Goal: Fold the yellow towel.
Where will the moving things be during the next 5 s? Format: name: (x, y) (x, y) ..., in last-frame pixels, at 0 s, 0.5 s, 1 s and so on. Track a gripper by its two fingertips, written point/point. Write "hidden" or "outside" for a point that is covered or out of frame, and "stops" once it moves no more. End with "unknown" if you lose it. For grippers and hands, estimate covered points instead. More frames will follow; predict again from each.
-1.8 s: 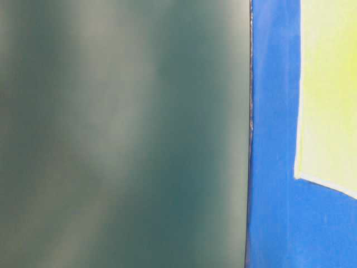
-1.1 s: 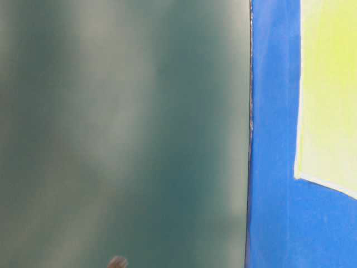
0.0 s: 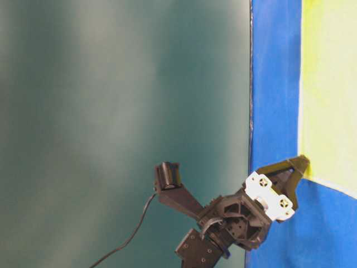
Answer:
yellow towel: (329, 95) (325, 95) (320, 94) (317, 93) (333, 94) (350, 110) (355, 120) (355, 120) (355, 120) (355, 107) (354, 83)
left gripper: (302, 156)/(308, 161) (289, 156)/(294, 161) (276, 157)/(281, 162) (271, 158)/(275, 163) (327, 173)/(329, 179) (356, 191)/(356, 198) (356, 199)/(356, 214) (356, 197)/(356, 223) (348, 182)/(356, 203) (343, 178)/(356, 187) (354, 176)/(356, 183)

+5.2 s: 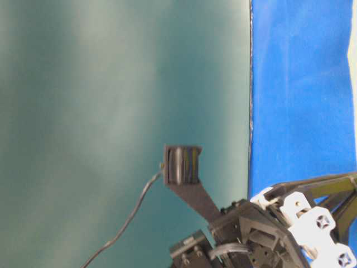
yellow towel: (354, 75) (353, 109) (298, 110) (285, 114) (273, 80) (290, 52) (281, 28) (288, 17) (299, 51) (312, 80) (313, 82)
left gripper: (356, 174)/(356, 180) (356, 184)/(356, 189) (245, 190)/(249, 196) (217, 195)/(222, 203) (216, 133)/(224, 141) (249, 21)/(258, 29) (253, 1)/(263, 5) (297, 0)/(306, 2) (345, 40)/(351, 46) (356, 116)/(356, 125) (356, 103)/(356, 113)
right gripper: outside outside outside outside (195, 4)/(199, 1) (184, 75)/(187, 71) (180, 85)/(184, 80) outside (223, 84)/(227, 80) (236, 118)/(240, 113) (230, 118)/(234, 114)

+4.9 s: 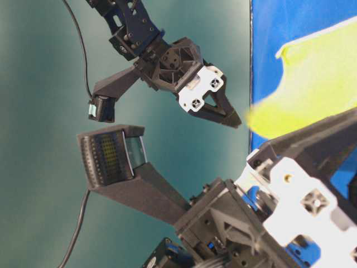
yellow towel: (312, 81) (315, 87) (318, 94) (320, 96) (320, 96) (320, 96) (320, 96) (320, 96) (317, 96) (315, 96) (312, 97)
left gripper: (356, 103)/(356, 113) outside outside outside outside outside outside (263, 147)/(268, 151) (264, 146)/(269, 150) (265, 144)/(269, 149) (266, 143)/(270, 147)
right gripper: (237, 127)/(241, 123) (200, 81)/(204, 78) (163, 36)/(168, 32) outside outside outside outside (278, 61)/(282, 57) (276, 62)/(279, 58) (273, 64)/(277, 59) (271, 65)/(274, 60)

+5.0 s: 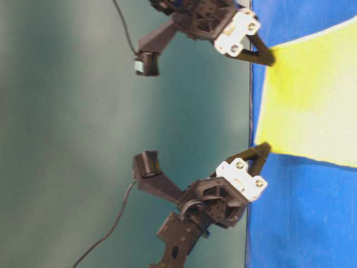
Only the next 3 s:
yellow towel: (312, 97) (315, 96) (327, 88) (339, 85) (341, 88) stops
left gripper: (266, 143)/(270, 147) (281, 146)/(285, 151) (324, 152)/(329, 157) (356, 157)/(356, 163) (356, 162)/(356, 171) (339, 175)/(339, 190) (222, 234)/(229, 243)
right gripper: (271, 65)/(274, 60) (270, 62)/(274, 57) (306, 43)/(310, 37) (351, 20)/(355, 13) (356, 22)/(356, 13) (356, 33)/(356, 14) outside

